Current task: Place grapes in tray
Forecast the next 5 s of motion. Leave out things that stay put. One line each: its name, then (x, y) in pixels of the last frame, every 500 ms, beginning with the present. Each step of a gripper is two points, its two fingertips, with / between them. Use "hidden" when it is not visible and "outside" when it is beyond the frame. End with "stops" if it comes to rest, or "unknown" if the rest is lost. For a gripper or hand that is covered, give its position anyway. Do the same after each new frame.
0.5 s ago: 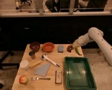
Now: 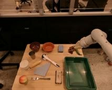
bunch of red grapes: (72, 50) (73, 52) (74, 53) (74, 55) (74, 58) (75, 60) (74, 61) (73, 62) stops
robot's right gripper: (75, 47)/(75, 47) (76, 49)/(76, 48) (77, 51)/(77, 50) (77, 53)/(77, 52) (78, 54)/(78, 54) (78, 57)/(78, 56) (77, 59)/(77, 58) (77, 59)/(77, 58) (77, 59)/(77, 58) (77, 59)/(77, 58) (77, 61)/(76, 57)

